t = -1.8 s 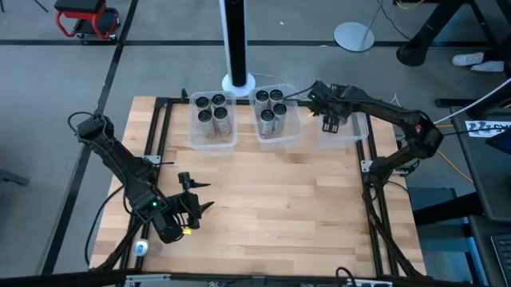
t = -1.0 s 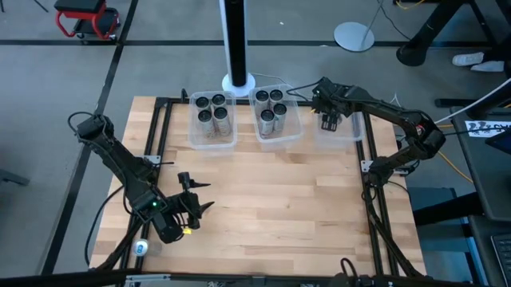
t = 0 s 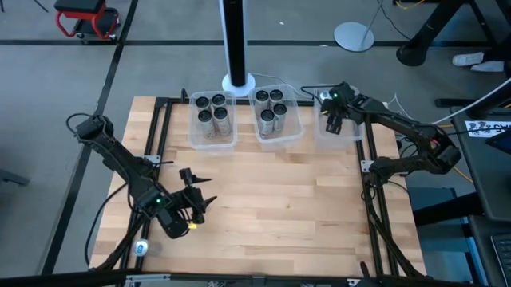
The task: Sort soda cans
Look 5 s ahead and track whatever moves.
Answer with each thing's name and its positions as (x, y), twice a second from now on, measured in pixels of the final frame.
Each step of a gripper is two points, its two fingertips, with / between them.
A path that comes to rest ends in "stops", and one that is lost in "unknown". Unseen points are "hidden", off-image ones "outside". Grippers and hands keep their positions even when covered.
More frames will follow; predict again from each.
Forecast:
robot's left gripper: (213, 180)/(217, 196) (213, 180)/(218, 196) (213, 180)/(218, 196) (213, 179)/(218, 195) (214, 180)/(218, 196) (214, 183)/(218, 199) (195, 211)/(195, 229) (158, 222)/(163, 238) (142, 238)/(147, 254) stops
robot's right gripper: (329, 116)/(333, 104) (333, 116)/(338, 102) (335, 115)/(340, 100) (339, 117)/(343, 102) (340, 111)/(345, 96) (328, 113)/(327, 96) (306, 156)/(300, 141) (298, 185)/(292, 172) stops

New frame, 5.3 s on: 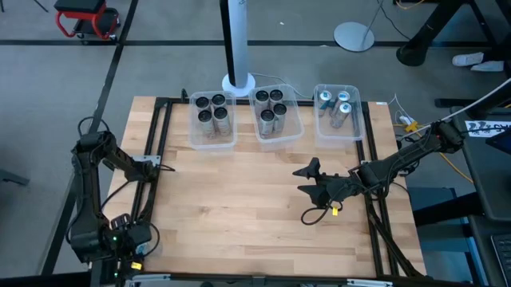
silver and blue soda can: (141, 246) (142, 246) (144, 244) (164, 242) hidden hidden (238, 207) stops
robot's left gripper: (139, 239)/(143, 256) (143, 241)/(147, 257) (146, 239)/(150, 253) (168, 236)/(170, 250) (212, 210)/(212, 224) (233, 199)/(232, 211) (240, 196)/(239, 212) (239, 194)/(237, 212) (222, 185)/(221, 205) (212, 193)/(211, 213) (210, 184)/(211, 203)
robot's right gripper: (297, 187)/(293, 174) (297, 187)/(293, 174) (298, 189)/(293, 176) (303, 207)/(297, 194) (304, 214)/(298, 201) (304, 215)/(297, 203) (305, 216)/(297, 204) (304, 216)/(297, 204) (299, 215)/(292, 199) (278, 221)/(273, 202) (249, 218)/(244, 197)

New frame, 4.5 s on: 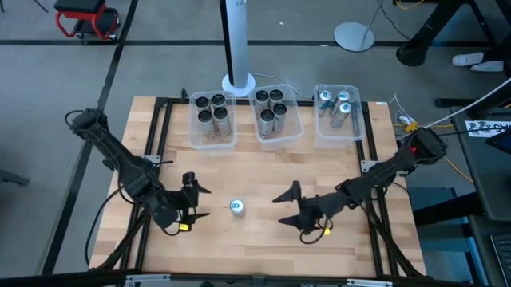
silver and blue soda can: (238, 208) (238, 208) (238, 208) (238, 208) (237, 209) (241, 207) (280, 171) (315, 133) (326, 115) stops
robot's left gripper: (212, 193)/(211, 213) (210, 184)/(211, 203) stops
robot's right gripper: (278, 221)/(273, 202) (249, 218)/(244, 197) (237, 219)/(231, 197) (235, 219)/(229, 197) (233, 219)/(228, 202) (234, 216)/(230, 203) (263, 185)/(261, 172) (317, 128)/(321, 115) (316, 110)/(321, 99) (317, 109)/(324, 99) (320, 115)/(328, 104)

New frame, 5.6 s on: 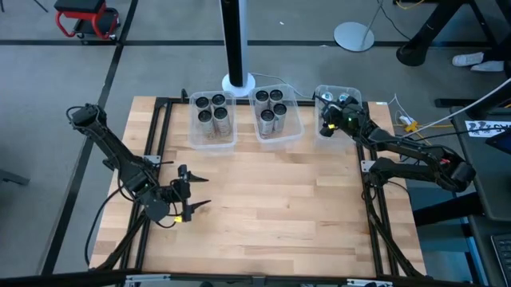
robot's left gripper: (209, 181)/(211, 200) (209, 181)/(211, 200) (210, 182)/(212, 201) (212, 183)/(214, 193) (216, 179)/(216, 179) (211, 167)/(211, 167) (202, 160)/(202, 161) stops
robot's right gripper: (322, 113)/(331, 102) (319, 107)/(327, 95) (313, 102)/(319, 88) (292, 126)/(292, 121) (295, 158)/(295, 158) (306, 167)/(306, 166) (313, 171)/(313, 170) (313, 166)/(313, 165) (315, 168)/(315, 167) (319, 165)/(319, 164) (318, 165)/(319, 164)

